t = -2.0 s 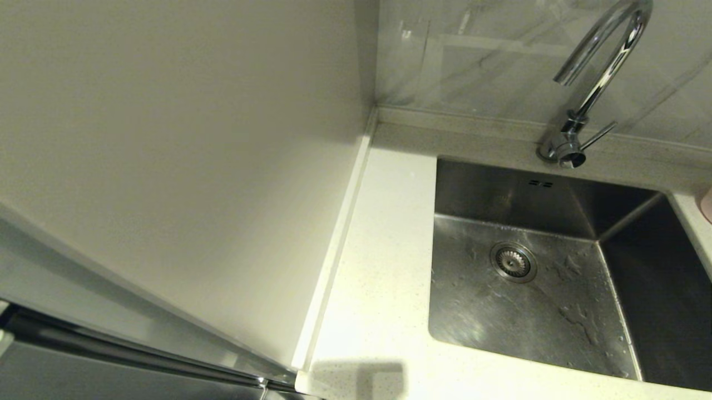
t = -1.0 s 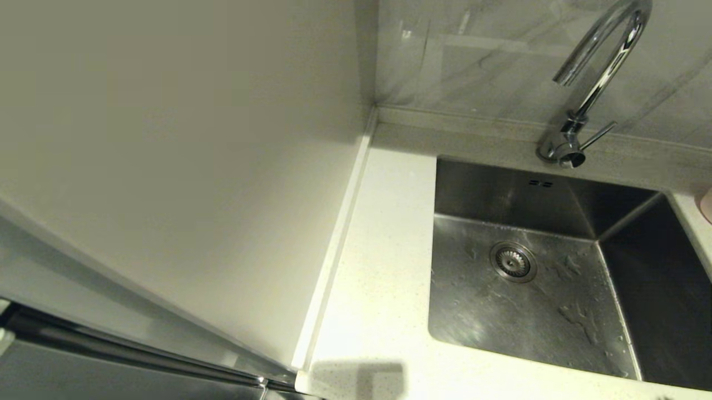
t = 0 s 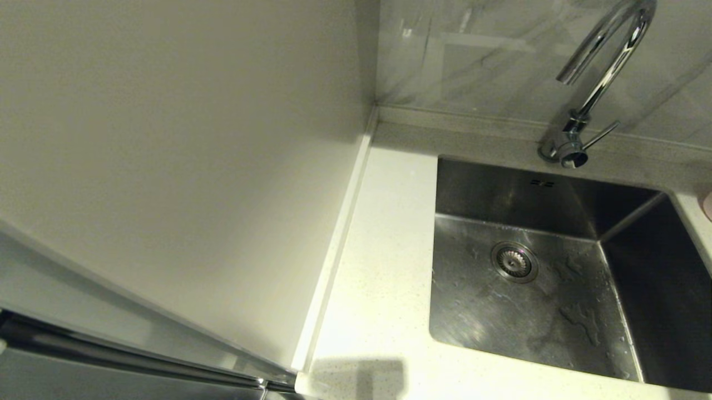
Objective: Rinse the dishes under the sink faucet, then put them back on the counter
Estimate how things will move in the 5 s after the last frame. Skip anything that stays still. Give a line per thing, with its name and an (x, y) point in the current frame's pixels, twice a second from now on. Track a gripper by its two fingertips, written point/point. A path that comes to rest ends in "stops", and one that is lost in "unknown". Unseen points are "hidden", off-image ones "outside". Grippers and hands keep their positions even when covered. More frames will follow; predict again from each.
robot's right gripper: outside outside outside outside (706, 196)/outside (686, 205)/outside (699, 208)/outside (711, 197)/outside (710, 201)/outside outside (686, 264)/(686, 263)

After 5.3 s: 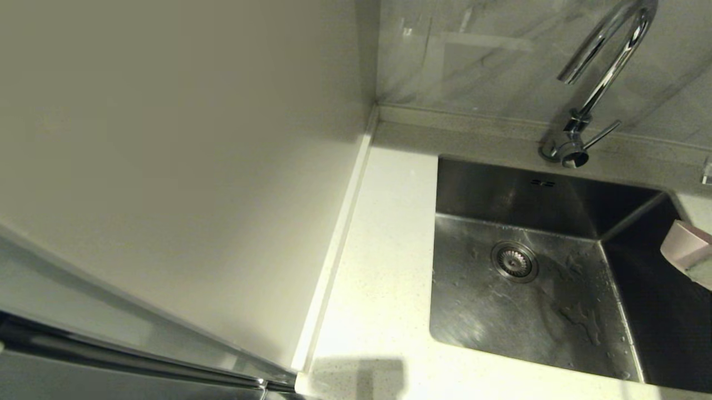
pink bowl: (693, 248) (641, 243) (589, 238) (585, 237) (581, 236) (581, 244) (583, 251) stops
robot's right gripper: (674, 256)/(675, 255) (620, 284)/(621, 283) (558, 246)/(559, 245) (557, 244)/(558, 243) (554, 238)/(555, 237) (555, 247)/(561, 241) (551, 254)/(569, 236) (580, 235)/(612, 217) (683, 199)/outside outside outside

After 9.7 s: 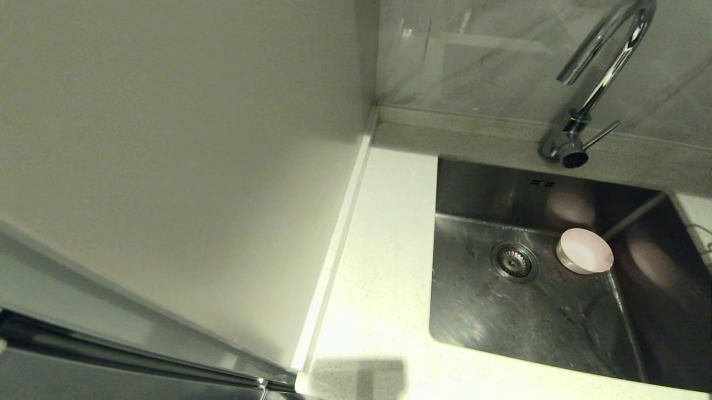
grey-blue bowl: hidden hidden (696, 291) (683, 297) (660, 306) (640, 306) (626, 301) (623, 304) (618, 306) (609, 307) (609, 307)
robot's right gripper: outside outside (661, 249)/(664, 251) (624, 270)/(627, 271) (606, 286)/(608, 287) (594, 289)/(596, 289) (585, 288)/(587, 289) (585, 295)/(587, 295) (580, 294)/(595, 294) (578, 280)/(611, 281) (627, 247)/(679, 249)

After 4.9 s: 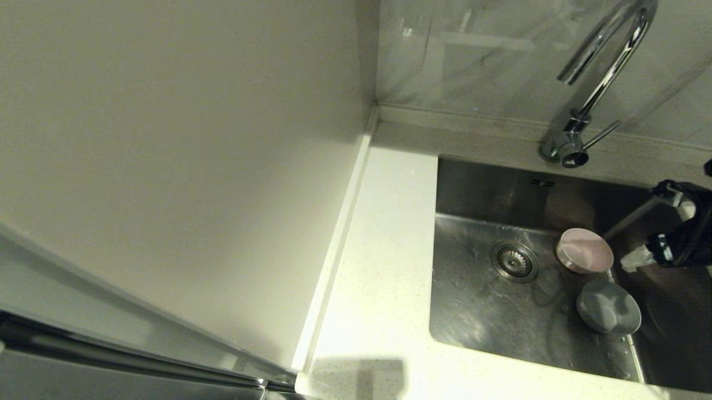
robot's right gripper: (614, 251)/(663, 252) outside outside outside outside outside outside outside outside outside (649, 290)/(651, 290)

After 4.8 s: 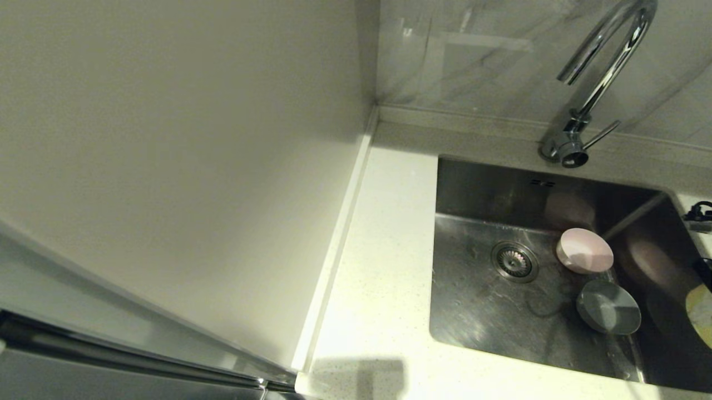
yellow bowl: (710, 317) (679, 308) (630, 294) (593, 283) (565, 276) (544, 263) (539, 251) (546, 255) (542, 267) (538, 276) (536, 279)
robot's right gripper: (685, 305)/(687, 305) (625, 286)/(627, 286) (587, 291)/(589, 291) (550, 289)/(552, 288) (531, 286)/(532, 285) (514, 274)/(515, 273) (515, 265)/(516, 264) (537, 267)/(537, 266) (534, 284)/(534, 283) (531, 290)/(531, 289) (531, 296)/(531, 294)

